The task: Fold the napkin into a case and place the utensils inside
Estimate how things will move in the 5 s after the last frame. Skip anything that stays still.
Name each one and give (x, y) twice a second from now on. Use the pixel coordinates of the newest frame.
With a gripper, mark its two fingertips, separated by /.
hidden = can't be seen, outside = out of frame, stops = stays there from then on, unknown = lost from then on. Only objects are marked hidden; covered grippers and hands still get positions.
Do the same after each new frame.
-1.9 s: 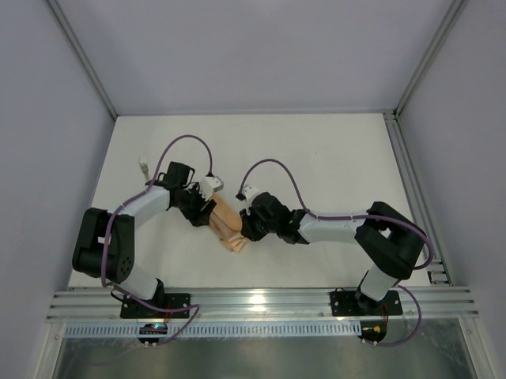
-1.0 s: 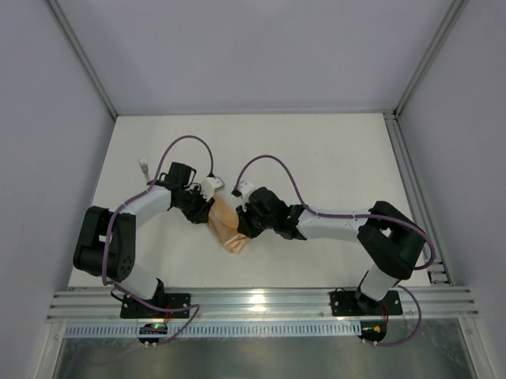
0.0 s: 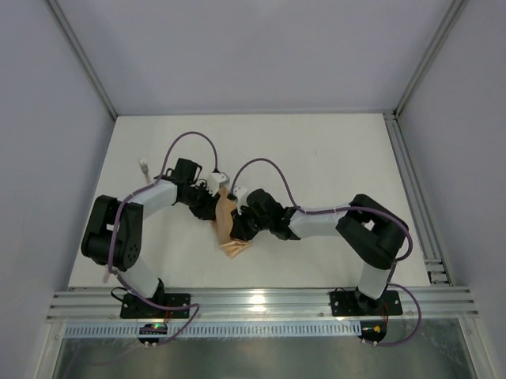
robot's left gripper: (213, 215)/(215, 218) (214, 215)/(217, 219) (214, 213)/(219, 220) (203, 207)/(210, 215) (207, 231)/(210, 237) (214, 237)/(217, 244) (216, 239)/(219, 244) (219, 234)/(221, 240) (221, 234)/(222, 236) stops
robot's right gripper: (231, 234)/(232, 234) (236, 241)/(236, 240) (236, 244)/(236, 243) (236, 240)/(236, 240) (232, 238)/(233, 237) (225, 240)/(226, 239) (223, 238)/(224, 236) (224, 246)/(228, 242) (221, 248)/(227, 242) (220, 245)/(226, 240) (223, 240)/(223, 240)

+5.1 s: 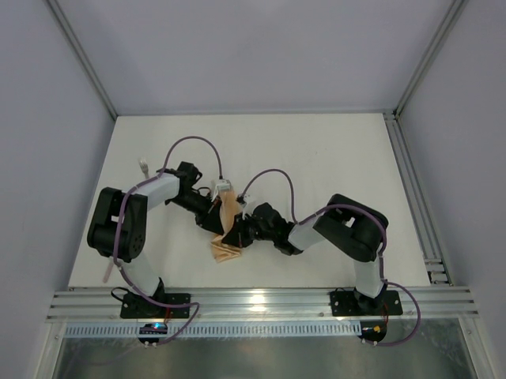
robot's left gripper: (224, 232)/(224, 233) (214, 222)/(217, 229) (219, 242)/(220, 251) (223, 232)/(226, 245) (224, 243)/(224, 245) (223, 242)/(224, 243) (223, 232)/(224, 244) (223, 233)/(226, 242) (228, 237)/(228, 237) stops
robot's right gripper: (224, 240)/(224, 240) (228, 237)/(228, 237) (229, 237)/(229, 237) (230, 237)/(230, 237) (229, 239)/(229, 239) (230, 241)/(230, 241) (231, 241)/(231, 241) (231, 241)/(231, 241) (231, 241)/(235, 239) (228, 239)/(234, 234) (228, 240)/(230, 239)

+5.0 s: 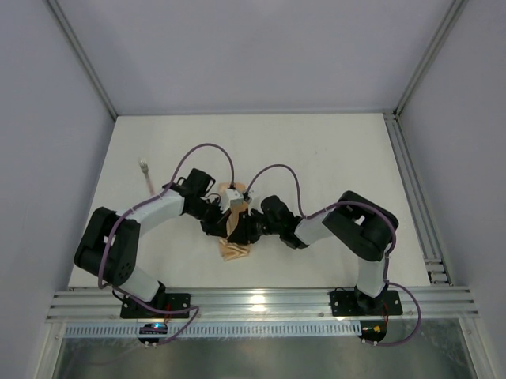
peach cloth napkin: (234, 221) (234, 222) (233, 223) (234, 223) (235, 223) (236, 225) (236, 227) (239, 232) stops
robot's left gripper: (227, 236)/(227, 236) (224, 229)/(227, 237) (225, 240)/(225, 246) (226, 243)/(225, 254) (227, 243)/(226, 254) (226, 251)/(226, 251) (227, 249)/(227, 249) (229, 248)/(229, 252) (224, 225)/(225, 236) (221, 213)/(229, 223) (227, 220)/(228, 221)
robot's right gripper: (228, 240)/(231, 238) (229, 240)/(229, 240) (230, 241)/(230, 241) (230, 241)/(230, 241) (231, 242)/(231, 242) (231, 243)/(231, 243) (234, 250)/(234, 250) (235, 255)/(235, 255) stops

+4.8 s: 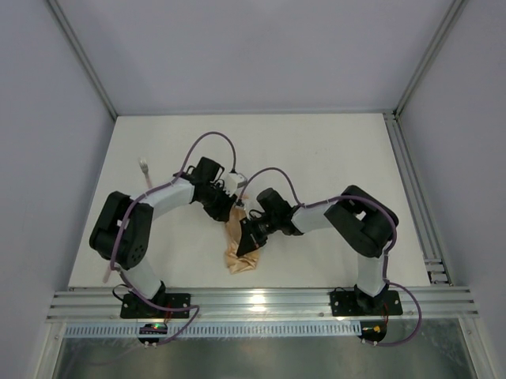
robot's left gripper: (225, 217)/(228, 220) (229, 221)/(229, 221) (230, 221)/(230, 221) (230, 221)/(231, 221) (220, 207)/(226, 213) (235, 197)/(245, 203) (242, 202)/(245, 204) (237, 205)/(237, 205) stops
robot's right gripper: (238, 254)/(238, 254) (239, 253)/(241, 251) (238, 249)/(242, 243) (237, 251)/(238, 250) (238, 250)/(238, 250) (237, 250)/(238, 250) (237, 250)/(237, 250) (237, 249)/(239, 247) (245, 223)/(252, 218) (251, 218)/(258, 218) (244, 219)/(248, 220)

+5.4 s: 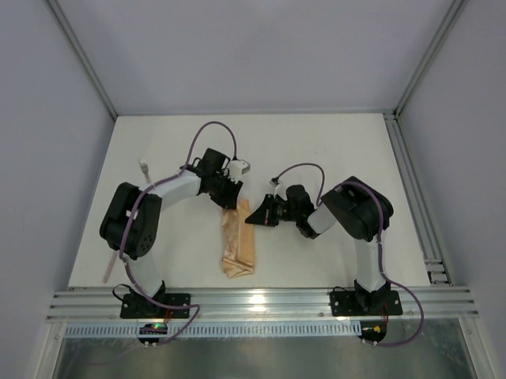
peach cloth napkin: (238, 238) (238, 239) (237, 239) (235, 241) (237, 242) (250, 241) (273, 240) (304, 234) (311, 233) (291, 236) (275, 238)
robot's left gripper: (231, 204)/(235, 207) (218, 205)/(226, 210) (227, 219)/(227, 219) (229, 220)/(229, 221) (224, 217)/(230, 220) (182, 187)/(202, 200) (164, 194)/(187, 206) (162, 193)/(185, 206) (159, 193)/(183, 205) (156, 191)/(181, 204) (153, 191)/(177, 203)
robot's right gripper: (246, 221)/(246, 221) (247, 222)/(247, 222) (243, 223)/(244, 224) (231, 225)/(234, 226) (233, 225)/(233, 225) (247, 226)/(248, 226) (270, 225)/(270, 225) (300, 215)/(300, 215) (316, 216)/(316, 216) (271, 229)/(272, 229) (240, 242)/(252, 227)

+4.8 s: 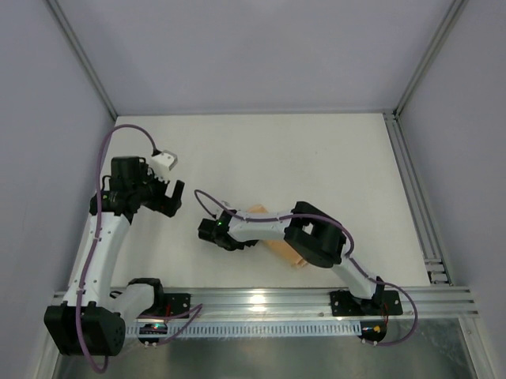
peach cloth napkin: (275, 237) (275, 239) (276, 241) (276, 243) (275, 243) (272, 244) (268, 245) (261, 237) (253, 230) stops
robot's left gripper: (156, 191)/(180, 204) (152, 191)/(177, 203) (160, 190)/(181, 201) (229, 196)/(243, 213) (246, 211)/(254, 219) (242, 219)/(248, 225) (238, 224)/(245, 229) (222, 217)/(235, 227) (217, 214)/(223, 218) (215, 218)/(222, 222) (214, 218)/(222, 223)
robot's right gripper: (263, 233)/(266, 228) (224, 259)/(239, 240) (280, 246)/(288, 243) (291, 256)/(294, 255) (287, 249)/(299, 247) (296, 258)/(310, 260) (298, 262)/(308, 265) (294, 247)/(298, 248) (285, 232)/(289, 232) (282, 232)/(292, 231) (288, 230)/(302, 228)

